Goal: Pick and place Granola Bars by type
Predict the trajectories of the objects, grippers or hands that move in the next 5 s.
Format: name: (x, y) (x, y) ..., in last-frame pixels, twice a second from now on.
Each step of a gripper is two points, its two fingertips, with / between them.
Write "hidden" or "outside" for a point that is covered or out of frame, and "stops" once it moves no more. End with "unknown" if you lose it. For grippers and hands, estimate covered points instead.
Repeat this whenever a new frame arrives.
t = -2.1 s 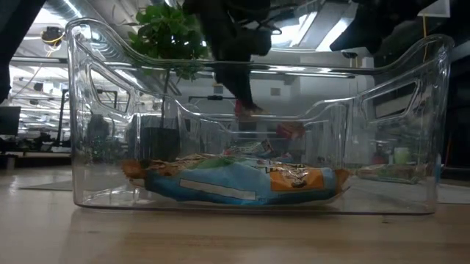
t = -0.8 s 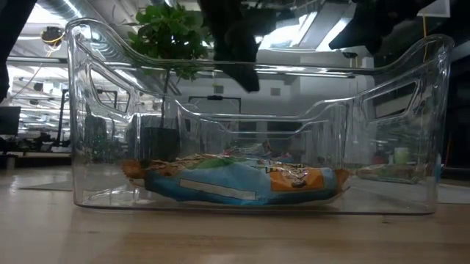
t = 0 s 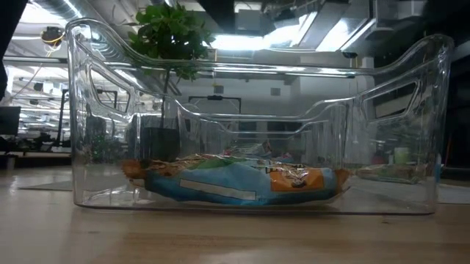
blue granola bar: (430, 170) (430, 170) (430, 170) (430, 170) (430, 170) (431, 166) (432, 116) (412, 50) (362, 44) (321, 80) (280, 117)
robot's left gripper: (228, 31)/(233, 33) (221, 25)/(225, 28) stops
robot's right gripper: (428, 31)/(428, 31) outside outside outside outside outside outside (408, 42)/(409, 44) (338, 32)/(338, 34) (288, 67)/(289, 69) (268, 110)/(268, 110)

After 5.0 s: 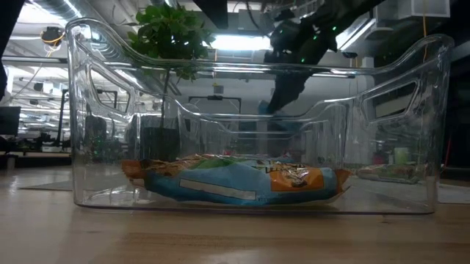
blue granola bar: (280, 117) (278, 134) (277, 146) (276, 150) (275, 154) (274, 158) stops
green and orange granola bar: (391, 174) (391, 174) (391, 174) (391, 174) (391, 174) (391, 174) (391, 174) (391, 174) (391, 174) (396, 172) (401, 162)
robot's right gripper: (268, 110)/(268, 110) (266, 127)/(266, 128) (265, 127)/(265, 127) (272, 108)/(274, 111) (325, 97)/(326, 101) (375, 116)/(378, 122) (378, 143)/(387, 151) (375, 151)/(385, 158) (377, 174)/(387, 175) (377, 176)/(382, 177) (388, 172)/(388, 172)

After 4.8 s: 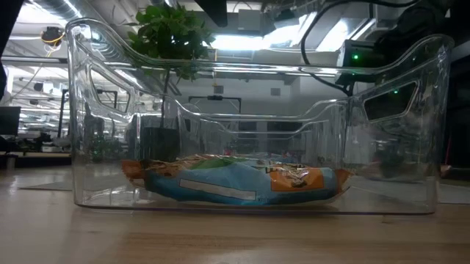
green and orange granola bar: (399, 171) (400, 135) (387, 77) (374, 21) (346, 18) (317, 31) (282, 73) (274, 127) (263, 154) (257, 168) (257, 168)
robot's left gripper: (222, 27)/(224, 27) (222, 27)/(224, 27) (222, 27)/(224, 27) (222, 26)/(224, 27) (220, 30)/(221, 31) outside outside outside outside stops
robot's right gripper: (382, 176)/(384, 176) (387, 149)/(388, 150) (381, 98)/(380, 100) (358, 17)/(354, 22) outside/(326, 5) (307, 19)/(300, 25) (272, 74)/(265, 78) (270, 113)/(260, 119) (268, 91)/(252, 100) (284, 65)/(276, 70) (307, 51)/(305, 53)

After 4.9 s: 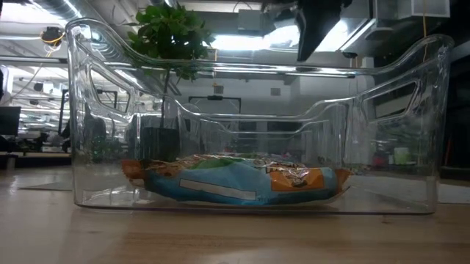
teal and pink granola bar: (363, 168) (363, 168) (363, 168) (363, 168) (363, 168) (363, 168) (363, 168) (364, 165) (368, 148) (363, 100) (343, 34)
robot's right gripper: (304, 61)/(301, 62) (323, 38)/(325, 40) (336, 63)/(339, 62) (341, 121)/(345, 120) (342, 145)/(349, 145) (341, 162)/(347, 161) (342, 168)/(346, 167) (346, 167)/(347, 167) (355, 149)/(355, 149) (357, 106)/(358, 106) (337, 29)/(337, 30)

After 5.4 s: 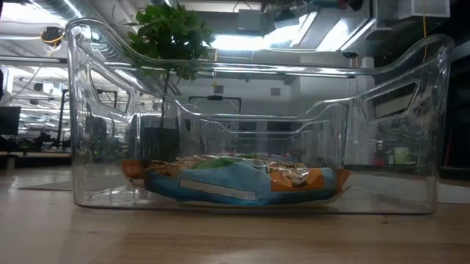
teal and pink granola bar: (331, 2) (285, 3) (287, 74) (288, 122) (286, 134) (283, 147) (282, 155) stops
robot's left gripper: outside outside outside outside outside outside outside outside (108, 5)/(104, 0) (125, 68)/(123, 66) (124, 72)/(122, 70)
robot's right gripper: outside/(325, 0) outside/(279, 0) (274, 60)/(273, 62) (294, 127)/(293, 128) (296, 131)/(293, 133) (281, 64)/(278, 73) outside/(311, 8) outside/(321, 6) (321, 4)/(324, 15) (327, 16)/(328, 27) outside

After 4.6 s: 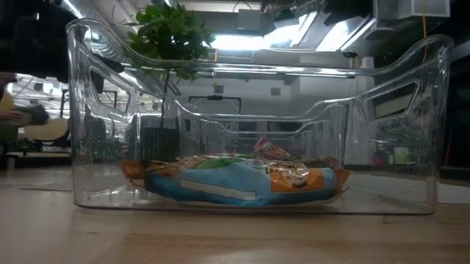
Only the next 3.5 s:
robot's right gripper: (326, 14)/(326, 25) outside outside/(349, 21) (434, 36)/(396, 58) (392, 62)/(372, 79) (379, 57)/(364, 73) (402, 47)/(378, 66) (403, 47)/(378, 66)

